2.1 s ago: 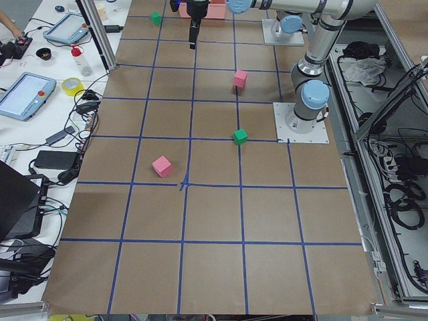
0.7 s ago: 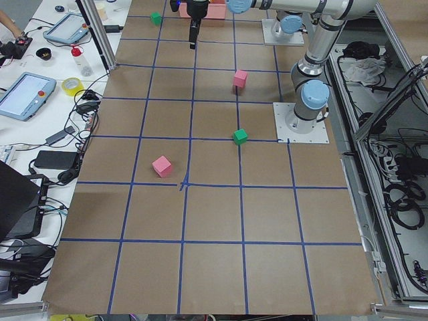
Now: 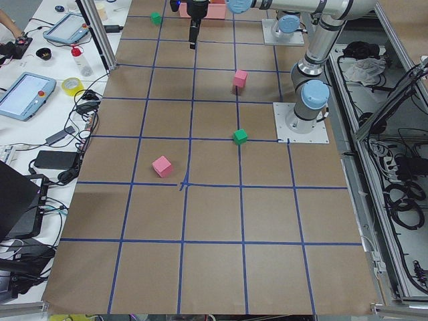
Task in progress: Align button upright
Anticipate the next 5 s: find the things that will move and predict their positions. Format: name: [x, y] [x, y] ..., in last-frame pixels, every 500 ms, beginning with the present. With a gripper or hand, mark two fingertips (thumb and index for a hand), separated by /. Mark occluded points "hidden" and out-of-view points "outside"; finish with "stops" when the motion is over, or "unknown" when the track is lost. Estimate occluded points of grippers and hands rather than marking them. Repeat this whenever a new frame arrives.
robot's right gripper: outside outside outside outside outside outside [208, 2]/outside [209, 4]/[199, 1] [210, 6]/[201, 2] [209, 6]/[204, 4] [208, 2]/outside

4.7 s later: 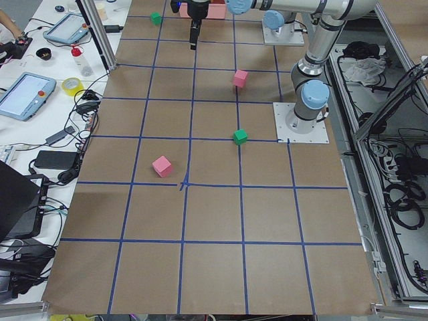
yellow-capped black push button: hidden hidden hidden hidden hidden [180, 20] [179, 35] [178, 49] [178, 61] [180, 66] [179, 68]
robot's right gripper: [209, 5]/[204, 3] outside outside outside outside [180, 23]/[178, 19] [178, 45]/[176, 42] [178, 57]/[176, 55] [178, 65]/[176, 62] [180, 70]/[178, 68] [180, 71]/[178, 69]

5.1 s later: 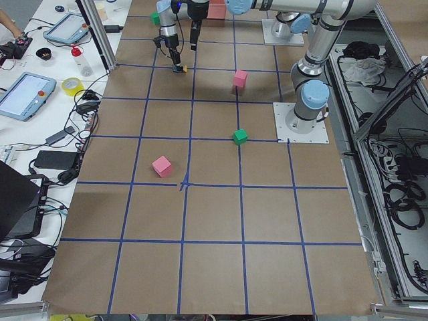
human hand: [21, 35]/[23, 38] [21, 35]/[23, 38] [21, 35]/[23, 38] [21, 35]/[23, 38] [21, 35]/[23, 38] [21, 35]/[23, 38] [21, 35]/[23, 38] [19, 32]/[21, 34] [13, 22]/[15, 24] [17, 29]/[19, 31] [21, 35]/[23, 38]
robot's left gripper: [194, 50]/[196, 37] [194, 51]/[197, 37] [195, 51]/[198, 38] [198, 58]/[201, 44] [196, 60]/[198, 48] [194, 64]/[197, 52] [194, 66]/[197, 54] [193, 71]/[196, 60] [192, 74]/[194, 63] [187, 73]/[189, 62] [186, 73]/[188, 64]
robot's right gripper: [179, 71]/[177, 69] [179, 68]/[175, 63] [180, 53]/[176, 46] [186, 28]/[184, 20] [192, 0]/outside outside stops

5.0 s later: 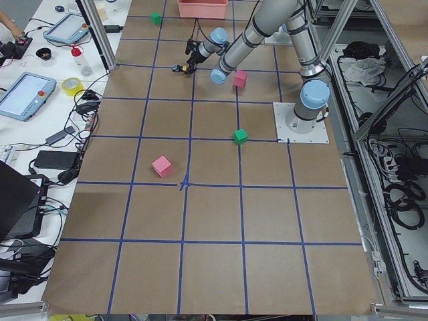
yellow-capped black push button: [179, 68] [179, 65] [178, 62] [179, 59] [185, 56] [188, 57] [190, 60] [192, 63] stops
robot's left gripper: [186, 73]/[188, 64] [185, 72]/[187, 66] [184, 68]/[185, 63] [183, 61]/[184, 56] [191, 55]/[191, 50] [201, 59]/[201, 53] [198, 59]/[197, 53] [195, 63]/[194, 57] [197, 62]/[196, 56] [197, 63]/[196, 56] [197, 64]/[194, 51]

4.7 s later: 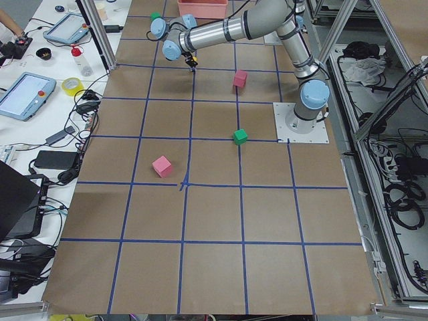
human hand: [21, 35]/[23, 38] [18, 31]/[20, 33] [15, 26]/[17, 28] [12, 21]/[14, 22] stops
robot's left gripper: [197, 64]/[195, 54] [196, 62]/[193, 49] [203, 53]/[203, 41] [202, 49]/[204, 37] [195, 53]/[198, 39] stops

